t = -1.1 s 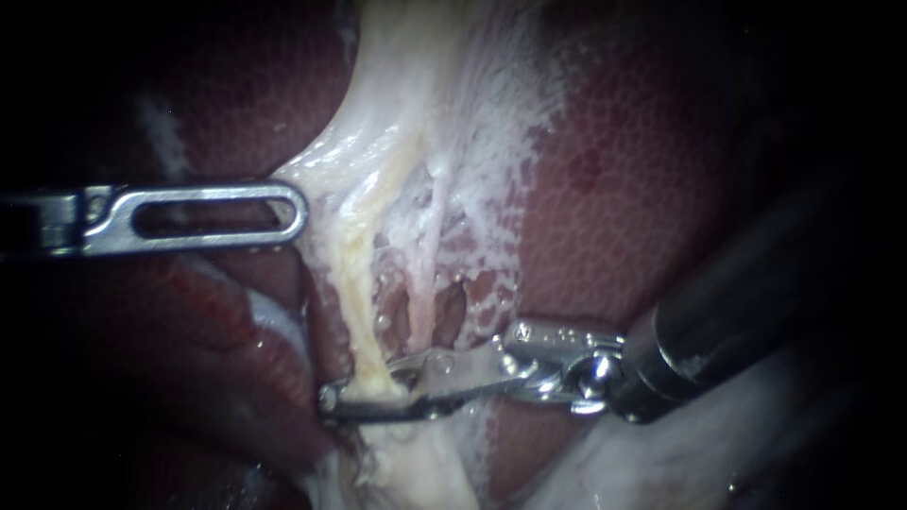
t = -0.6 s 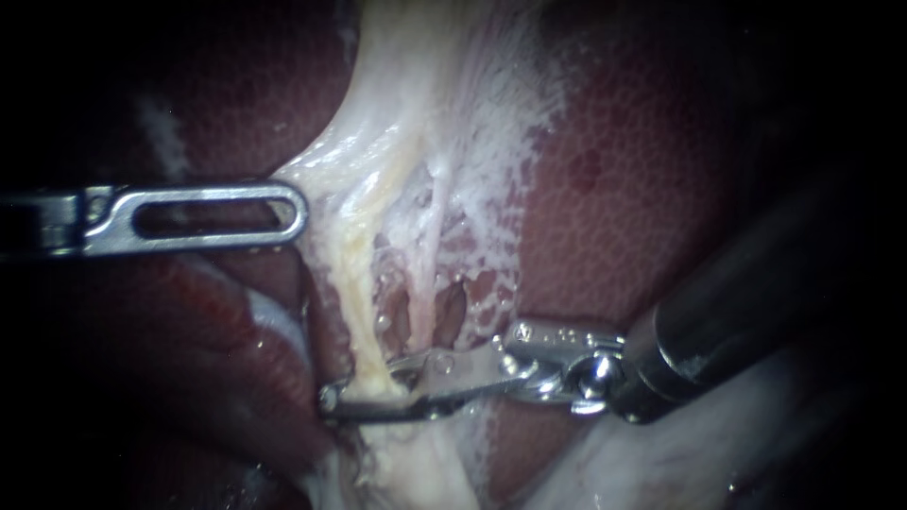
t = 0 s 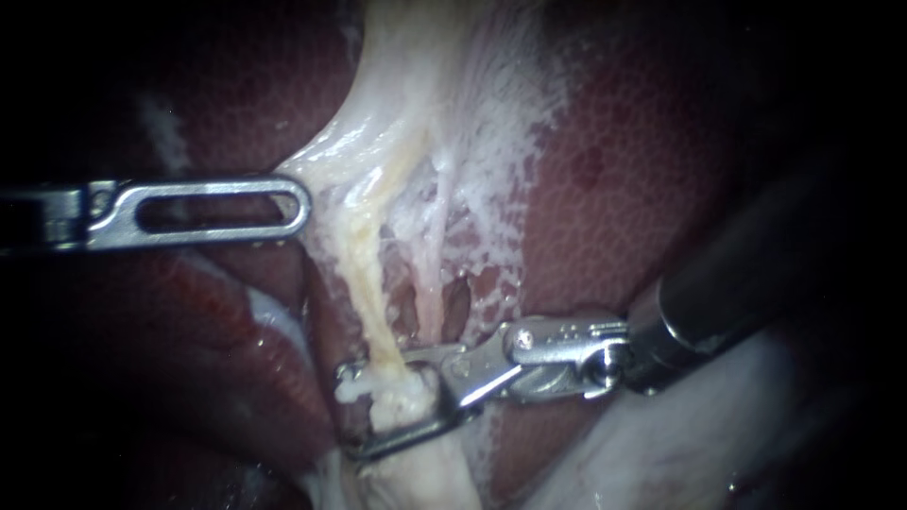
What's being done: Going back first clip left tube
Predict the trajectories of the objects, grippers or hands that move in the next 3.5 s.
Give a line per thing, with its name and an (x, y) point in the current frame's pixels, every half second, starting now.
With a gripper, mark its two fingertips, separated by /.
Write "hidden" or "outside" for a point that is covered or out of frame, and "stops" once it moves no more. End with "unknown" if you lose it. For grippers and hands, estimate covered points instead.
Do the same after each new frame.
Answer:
white surgical clip: (376, 381) (377, 382) (377, 385) (379, 386) (382, 387) (385, 387) (400, 391) (404, 391)
pale gallbladder with tubes: (401, 144) (401, 144) (401, 144) (403, 144) (405, 144) (410, 146) (418, 159) (424, 160)
left gripper: (312, 204)/(306, 210) (310, 203)/(305, 208) (309, 203)/(303, 208) (311, 204)/(306, 210) (314, 206)/(308, 212) (322, 210)/(316, 215) (373, 254)/(364, 259) (391, 259)/(381, 265)
right gripper: (342, 373)/(350, 456) (351, 347)/(364, 439) (398, 336)/(408, 426) (462, 296)/(474, 392) (526, 257)/(540, 358) (554, 242)/(570, 347) (560, 241)/(578, 344) (563, 238)/(580, 341)

